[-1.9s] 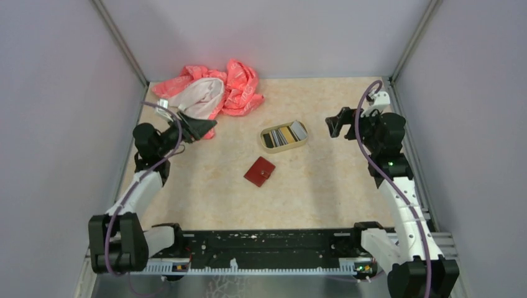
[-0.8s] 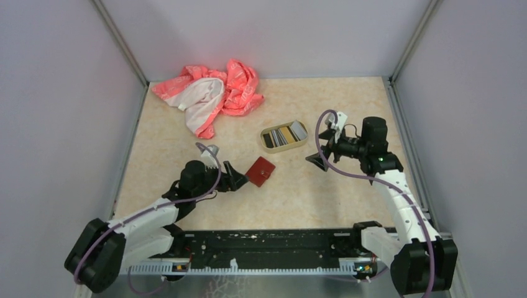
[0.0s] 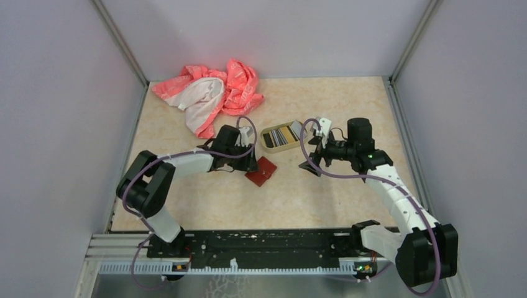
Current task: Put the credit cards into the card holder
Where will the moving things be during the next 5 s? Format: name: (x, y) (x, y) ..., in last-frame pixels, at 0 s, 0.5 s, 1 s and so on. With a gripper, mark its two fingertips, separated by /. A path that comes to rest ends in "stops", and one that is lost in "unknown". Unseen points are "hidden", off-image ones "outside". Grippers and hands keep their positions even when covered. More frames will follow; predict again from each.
red card holder: (261, 171) (269, 180) (270, 190) (272, 191) (273, 192) (272, 192) (273, 192) (275, 194) (275, 194) (274, 194) (280, 188)
robot's left gripper: (251, 168)/(259, 169) (262, 176)/(262, 176) (257, 191)/(257, 191) (265, 191)/(265, 191) (266, 192)/(266, 192) (265, 192)/(265, 192) (265, 192)/(265, 192) (267, 194)/(267, 194) (267, 195)/(267, 195) (266, 195)/(266, 195) (254, 195)/(268, 193)
robot's right gripper: (299, 165)/(308, 143) (292, 171)/(299, 150) (277, 189)/(278, 178) (279, 195)/(277, 183) (279, 200)/(277, 191) (277, 199)/(276, 190) (277, 198)/(276, 188) (278, 194)/(278, 185) (276, 198)/(275, 189) (275, 193)/(275, 192) (278, 177)/(278, 177)

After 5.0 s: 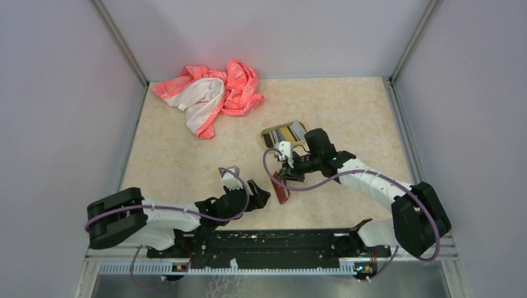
robot's left gripper: (253, 195)/(269, 193) (257, 196)/(271, 196) (265, 195)/(265, 195) (271, 188)/(271, 188) (272, 188)/(272, 188) (271, 188)/(271, 188) (268, 190)/(268, 190) (262, 192)/(265, 191) (254, 185)/(260, 185) (269, 189)/(269, 189) (274, 185)/(274, 185)
robot's right gripper: (277, 177)/(277, 176) (275, 179)/(275, 179) (283, 173)/(284, 171) (285, 179)/(289, 158) (279, 195)/(280, 173) (280, 196)/(282, 173) (284, 185)/(289, 167) (287, 179)/(293, 165) (287, 182)/(291, 169) (286, 178)/(290, 168) (292, 174)/(298, 164)

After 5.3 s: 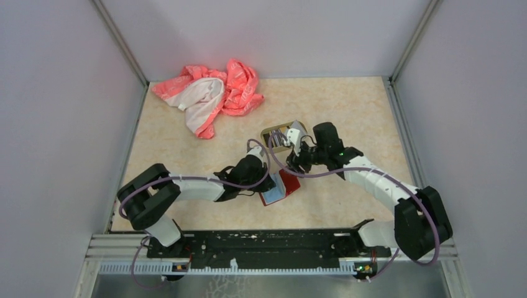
robot's left gripper: (274, 183)/(274, 183) (278, 184)/(282, 184) (280, 185)/(284, 184) (273, 183)/(280, 184) (256, 147)/(268, 146) (267, 133)/(279, 129) (267, 134)/(282, 127) (270, 135)/(285, 127) (281, 137)/(292, 130) (285, 135)/(296, 129) (287, 137)/(296, 131)
robot's right gripper: (285, 170)/(289, 158) (278, 179)/(278, 177) (286, 178)/(286, 177) (288, 170)/(289, 168) (273, 135)/(277, 128) (293, 135)/(298, 131) stops

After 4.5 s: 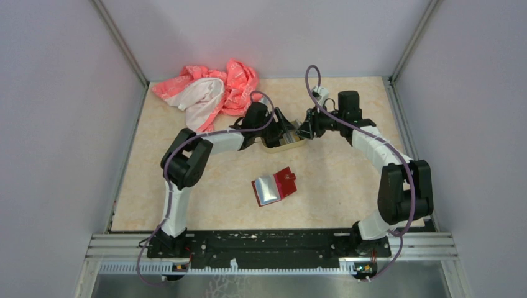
robot's left gripper: (285, 136)/(296, 129) (286, 137)/(296, 131) (285, 137)/(292, 132) (283, 136)/(286, 133) (280, 137)/(284, 134) (279, 138)/(279, 138) (272, 140)/(272, 140) (269, 139)/(269, 139) (271, 133)/(271, 133) stops
robot's right gripper: (294, 132)/(299, 129) (295, 132)/(299, 129) (295, 132)/(299, 129) (295, 132)/(299, 129) (295, 132)/(299, 129) (295, 132)/(299, 129) (294, 134)/(298, 130) (287, 139)/(293, 133) (279, 132)/(286, 126) (275, 124)/(278, 121) (272, 122)/(276, 120)

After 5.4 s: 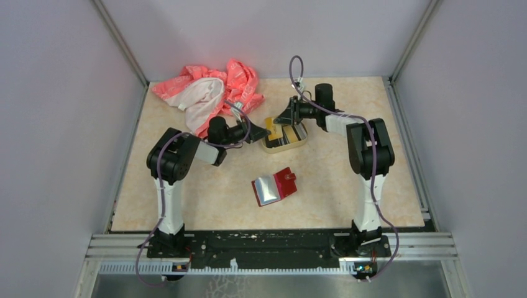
robot's left gripper: (270, 132)/(270, 132) (264, 128)/(266, 128) (249, 119)/(256, 129) (257, 126)/(260, 136) (273, 126)/(274, 134) (275, 129)/(275, 129) (276, 132)/(276, 132) (275, 129)/(275, 129) (275, 128)/(275, 128) (274, 127)/(275, 128) (274, 130)/(276, 136)
robot's right gripper: (273, 122)/(274, 121) (275, 120)/(275, 120) (277, 123)/(277, 123) (277, 121)/(277, 121) (276, 122)/(276, 122) (276, 124)/(276, 118) (271, 126)/(274, 115) (271, 127)/(273, 122) (272, 122)/(273, 118) (272, 122)/(272, 121) (273, 110)/(273, 109)

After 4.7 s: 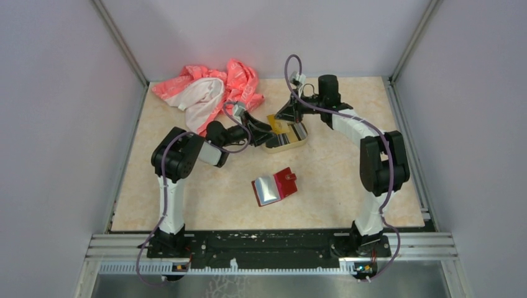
robot's left gripper: (273, 127)/(276, 134) (275, 128)/(277, 134) (277, 129)/(277, 129) (277, 129)/(277, 129) (273, 128)/(275, 131) (277, 126)/(277, 126) (277, 131)/(277, 131) (276, 129)/(277, 130) (269, 127)/(269, 131) (267, 119)/(268, 124) (270, 119)/(270, 119)

